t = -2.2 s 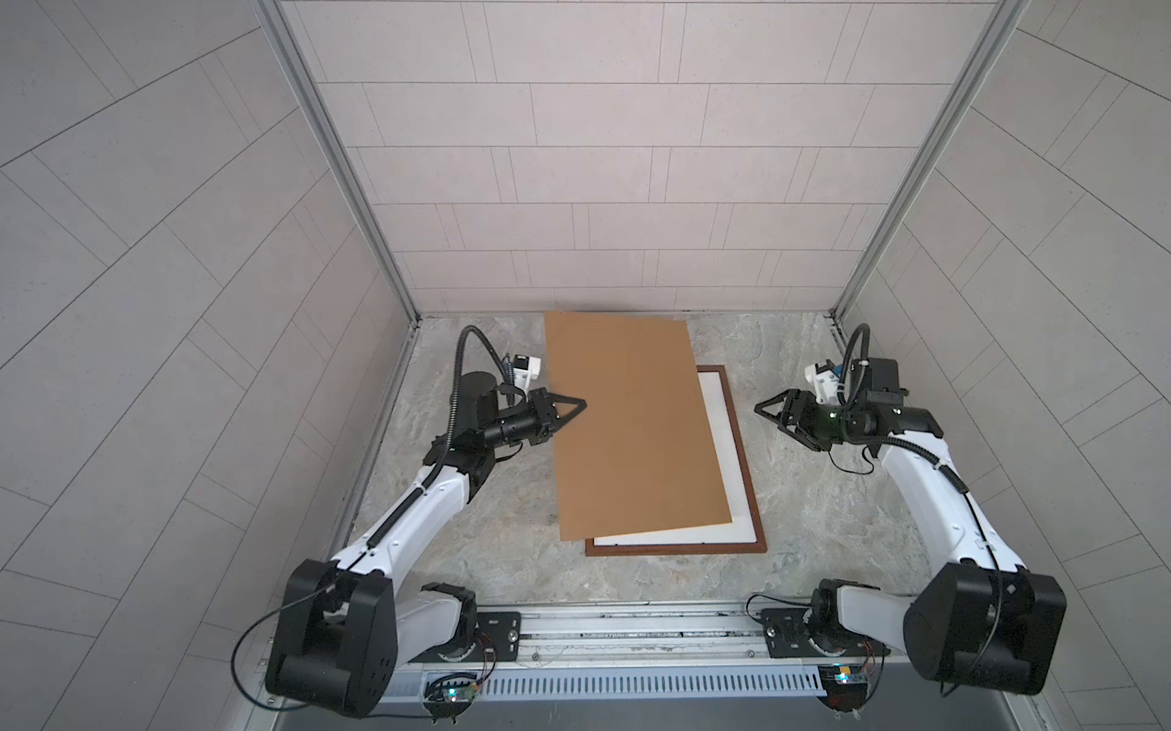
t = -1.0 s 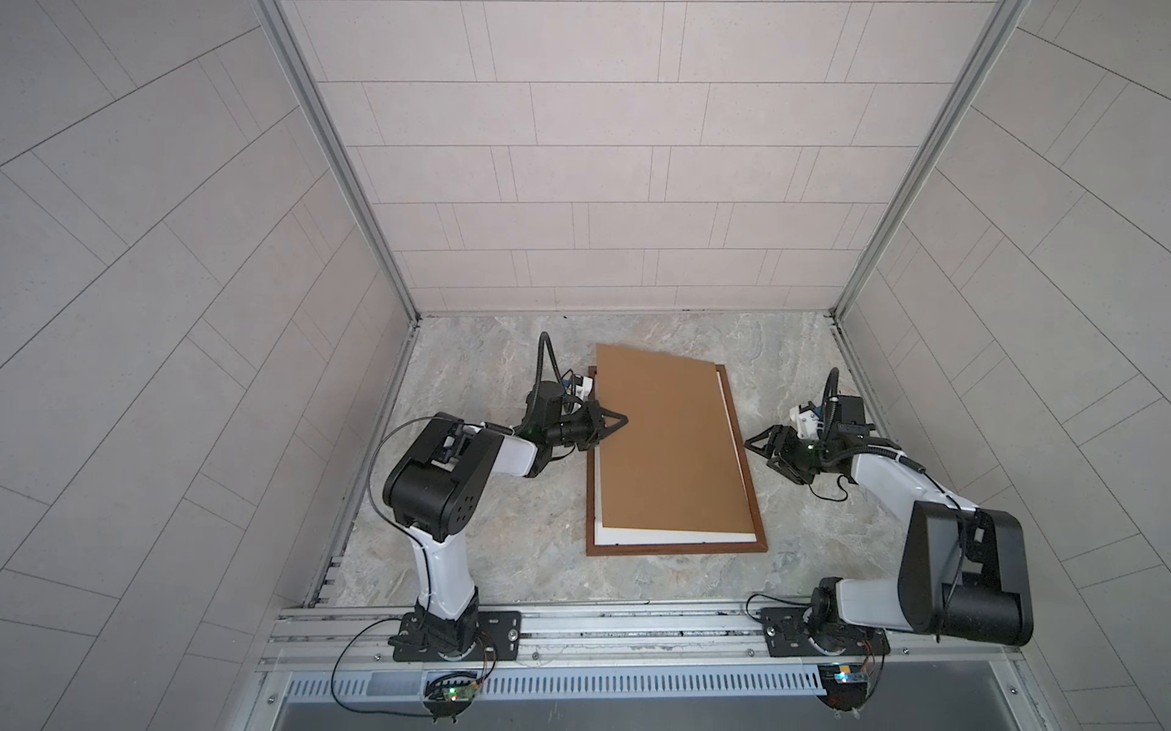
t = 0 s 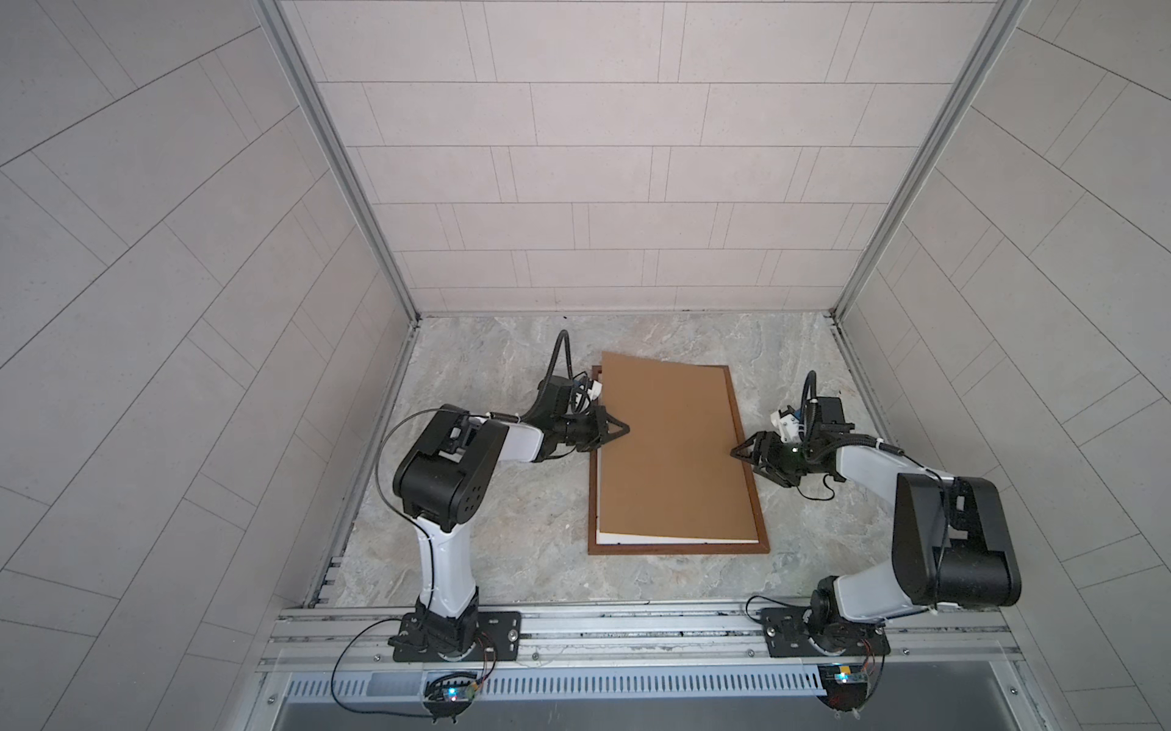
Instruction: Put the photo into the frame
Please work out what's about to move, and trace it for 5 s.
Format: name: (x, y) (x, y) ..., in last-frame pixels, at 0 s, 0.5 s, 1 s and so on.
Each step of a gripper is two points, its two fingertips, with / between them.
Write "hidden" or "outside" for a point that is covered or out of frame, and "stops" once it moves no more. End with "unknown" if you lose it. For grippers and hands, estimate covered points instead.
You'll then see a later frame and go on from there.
left gripper: (631, 428)/(629, 431) (630, 432)/(628, 435) (629, 435)/(627, 439) (628, 438)/(626, 442) (630, 436)/(628, 441) (631, 435)/(629, 440) (631, 435)/(629, 439) (617, 436)/(615, 442) (603, 435)/(601, 439) (582, 499)/(580, 503) (598, 539)/(597, 543)
right gripper: (730, 451)/(730, 455) (730, 451)/(730, 454) (730, 450)/(730, 454) (730, 450)/(730, 453) (730, 448)/(730, 453) (730, 448)/(730, 453) (730, 448)/(730, 453) (726, 446)/(727, 452) (723, 447)/(725, 451) (715, 464)/(717, 470) (710, 473)/(712, 477)

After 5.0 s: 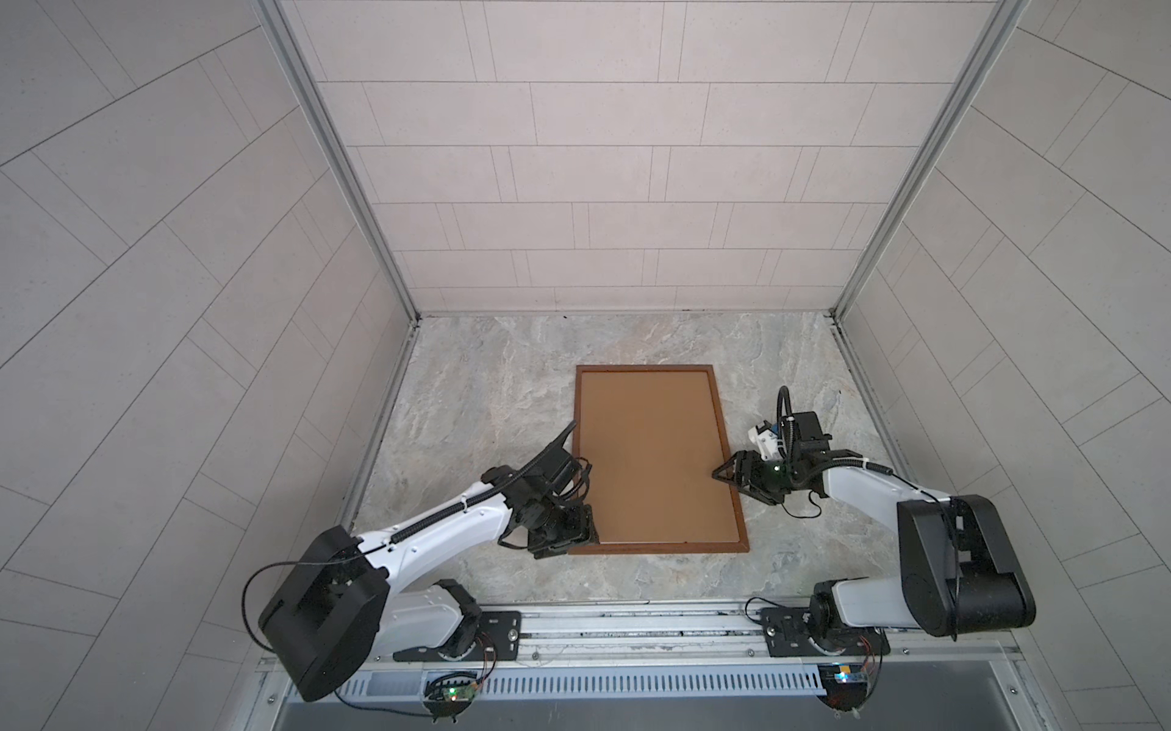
left gripper: (598, 539)/(597, 543) (606, 532)/(604, 535) (607, 529)/(605, 533) (609, 525)/(607, 529) (609, 523)/(608, 526) (608, 522)/(606, 525) (596, 492)/(595, 496) (587, 450)/(585, 454) (590, 444)/(588, 449) (576, 463)/(574, 468) (554, 486)/(553, 490)

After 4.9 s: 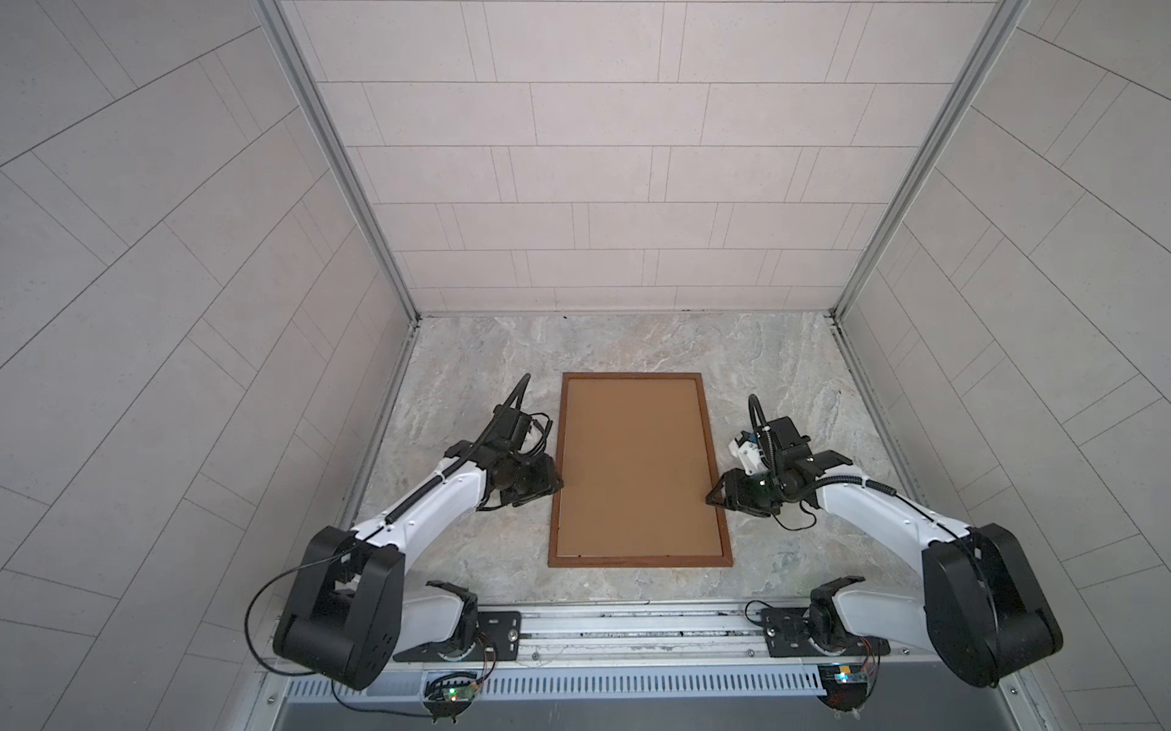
left gripper: (562, 482)/(560, 486) (558, 519)/(556, 523) (557, 527)/(555, 531) (560, 532)/(558, 535) (563, 531)/(560, 533) (566, 516)/(562, 518) (565, 517)/(561, 518) (564, 523)/(560, 524) (564, 523)/(560, 524) (565, 528)/(561, 530) (570, 546)/(567, 548)
right gripper: (706, 499)/(706, 503) (714, 490)/(715, 493) (711, 491)/(713, 495) (710, 492)/(712, 495) (710, 493)/(712, 496) (714, 499)/(716, 503) (721, 519)/(723, 523) (718, 525)/(720, 529) (709, 523)/(711, 526) (703, 510)/(704, 514) (704, 501)/(706, 504)

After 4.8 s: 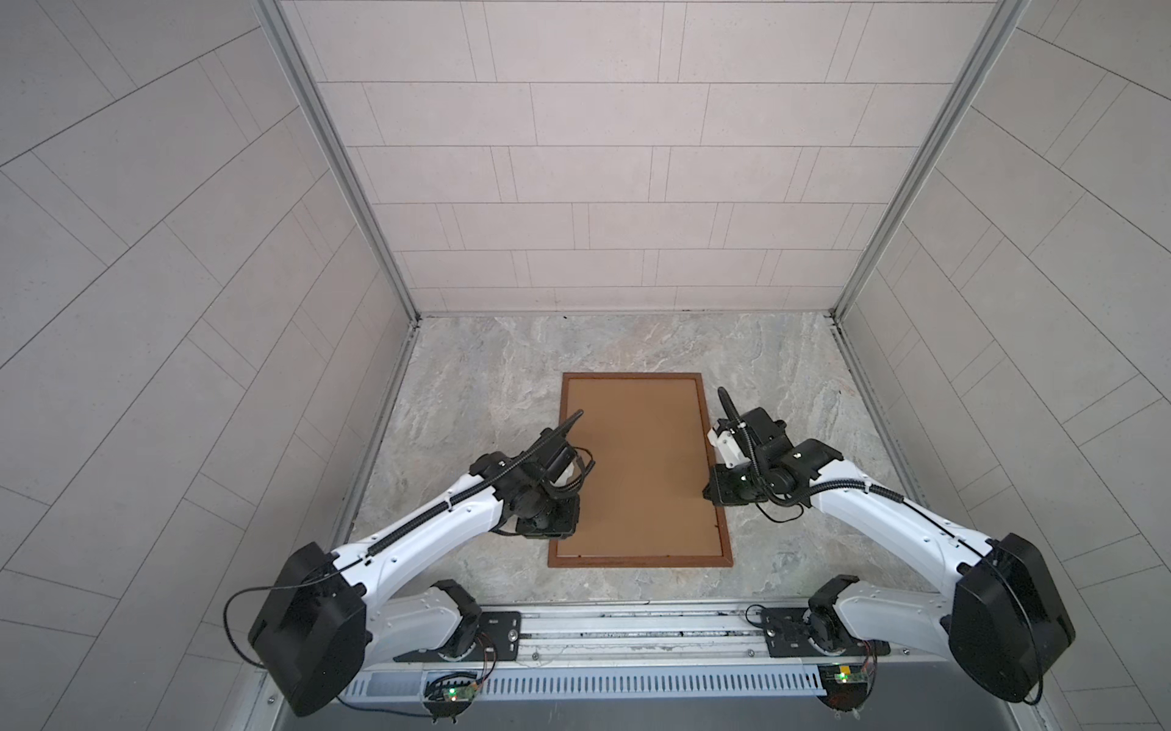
left gripper: (567, 535)/(564, 537) (574, 561)/(571, 563) (578, 560)/(574, 562) (580, 558)/(576, 560) (581, 546)/(578, 548) (584, 528)/(580, 530) stops
right gripper: (703, 493)/(704, 497) (706, 512)/(708, 515) (705, 512)/(707, 515) (704, 512)/(706, 515) (697, 522)/(699, 526) (679, 546)/(681, 550) (666, 560)/(667, 564) stops

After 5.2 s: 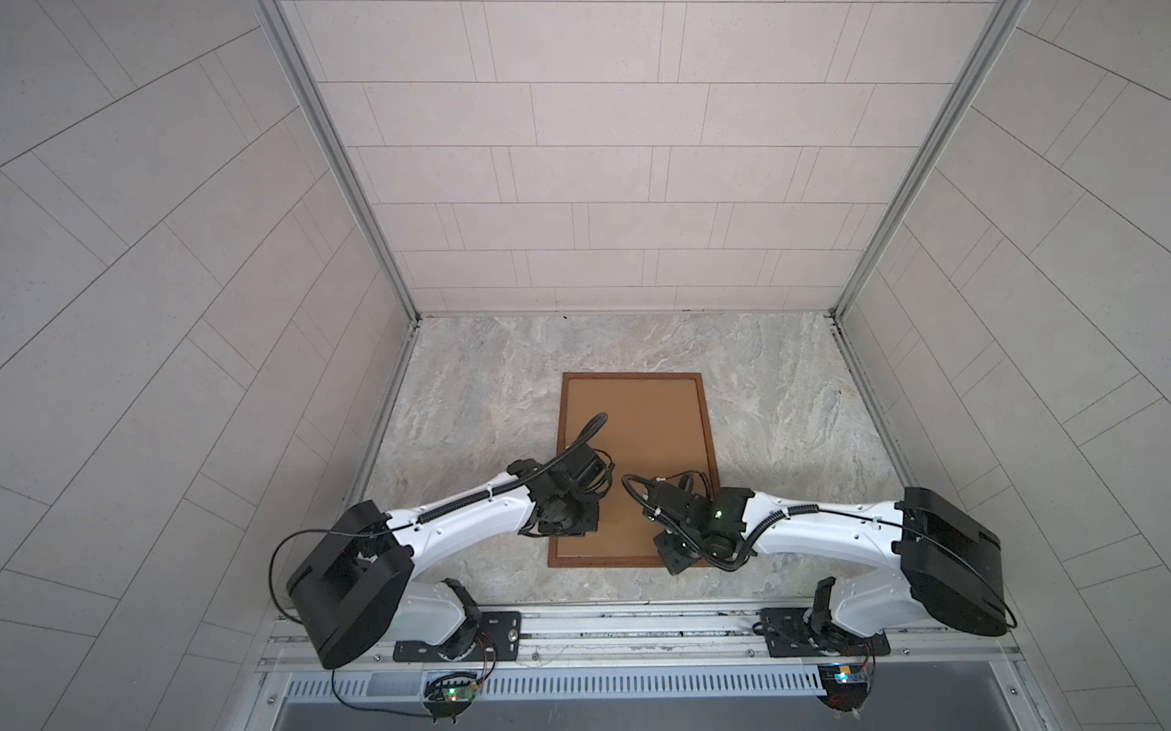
left gripper: (584, 534)/(580, 535) (582, 520)/(578, 523) (581, 506)/(577, 510) (583, 478)/(579, 481) (586, 458)/(583, 461) stops
right gripper: (662, 556)/(664, 559) (664, 533)/(666, 537) (665, 511)/(667, 515) (680, 466)/(682, 469) (696, 420)/(700, 422) (700, 405)/(704, 407) (698, 405)/(701, 406) (691, 406)/(695, 408) (682, 408)/(686, 409) (688, 405)/(692, 407) (692, 404)/(696, 406)

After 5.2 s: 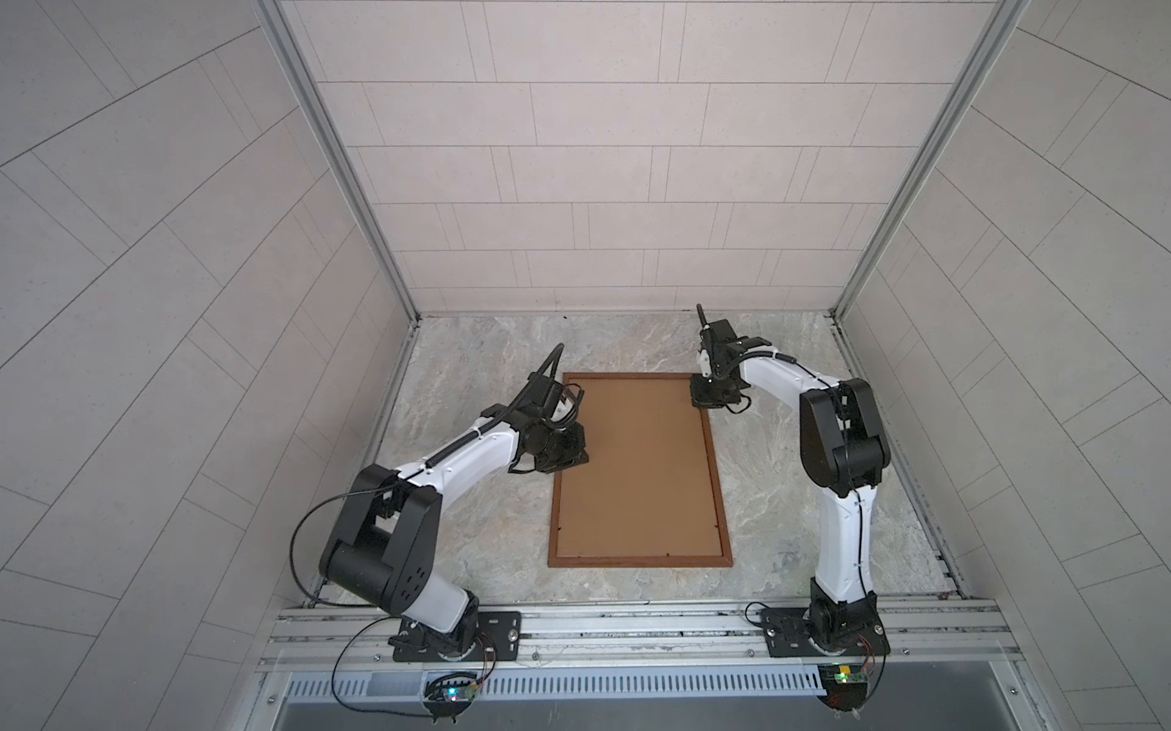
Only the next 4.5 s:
left gripper: (587, 459)/(585, 462) (587, 460)/(585, 464) (587, 461)/(585, 464) (587, 461)/(585, 464) (587, 461)/(585, 464) (585, 458)/(584, 462) (585, 456)/(584, 460) (577, 453)/(575, 457) (557, 448)/(555, 451) (545, 448)/(541, 452)
right gripper: (693, 404)/(697, 406) (692, 405)/(696, 407) (692, 406)/(695, 408) (692, 406)/(695, 408) (692, 405)/(695, 406) (691, 404)/(695, 406) (690, 404)/(694, 406) (693, 395)/(696, 397) (710, 410)/(714, 412) (714, 440)/(717, 443)

